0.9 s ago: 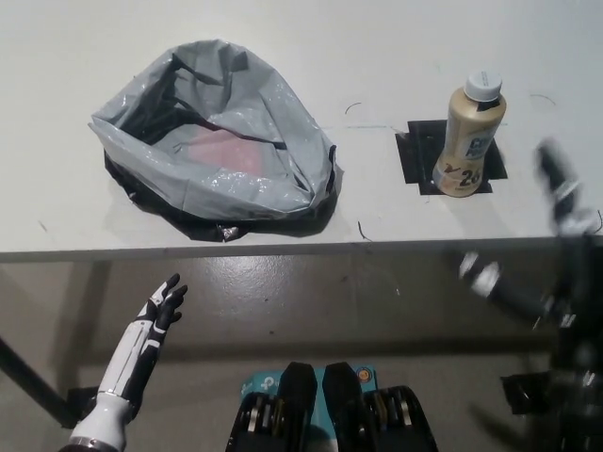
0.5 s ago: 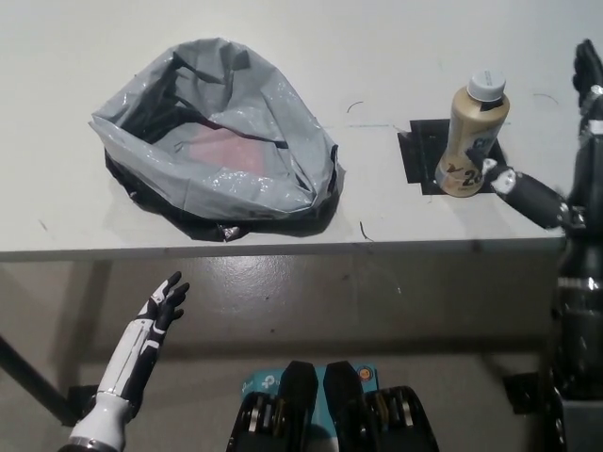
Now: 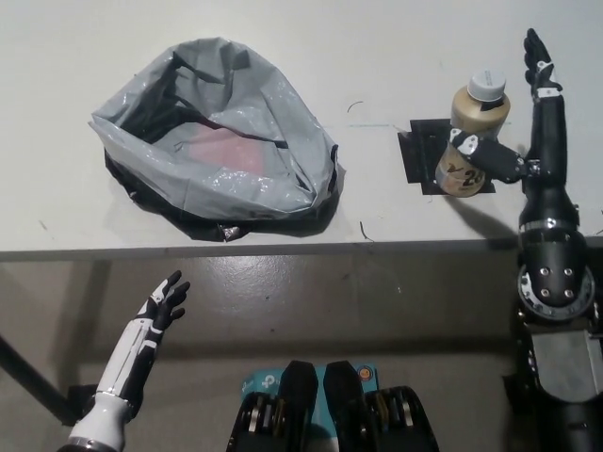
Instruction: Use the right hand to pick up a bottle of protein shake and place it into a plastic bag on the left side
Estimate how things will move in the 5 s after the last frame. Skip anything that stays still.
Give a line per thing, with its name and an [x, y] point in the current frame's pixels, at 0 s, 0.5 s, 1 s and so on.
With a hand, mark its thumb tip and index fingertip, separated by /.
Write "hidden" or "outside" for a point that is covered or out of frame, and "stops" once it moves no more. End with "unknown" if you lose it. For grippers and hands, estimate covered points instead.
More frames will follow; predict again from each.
protein shake bottle: [472, 137] [472, 137] [470, 136] [458, 128] [442, 112] [430, 72] [358, 13] [282, 60] [253, 106] [253, 134] [249, 126]
left robot hand: [165, 290]/[179, 271] [165, 289]/[180, 270] [165, 286]/[180, 267] [164, 283]/[180, 264] [163, 274]/[180, 255] [162, 273]/[179, 254] [164, 274]/[181, 256] [172, 276]/[190, 257] [181, 278]/[200, 259] [189, 279]/[209, 261] [192, 281]/[212, 263]
right robot hand: [450, 132]/[531, 29] [428, 109]/[515, 22] [421, 121]/[503, 43] [424, 108]/[488, 47] [482, 47]/[489, 35] [496, 26]/[499, 13] outside [271, 0]/[306, 0] [261, 37]/[309, 20] [249, 78]/[306, 38] [246, 85]/[298, 36]

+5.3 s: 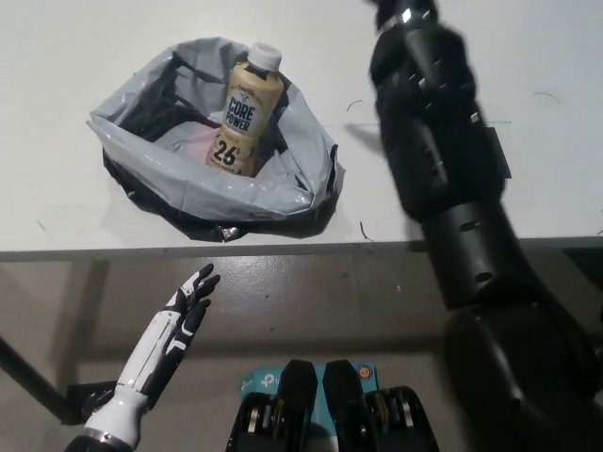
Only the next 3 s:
left robot hand: [192, 282]/[212, 264] [196, 283]/[216, 265] [191, 266]/[211, 247] [188, 262]/[207, 242] [183, 260]/[202, 241] [178, 260]/[196, 240] [178, 262]/[195, 242]
right robot hand: outside outside [562, 202]/[601, 127] [499, 278]/[544, 196] [436, 353]/[482, 265] [431, 354]/[474, 267] [431, 353]/[472, 267]

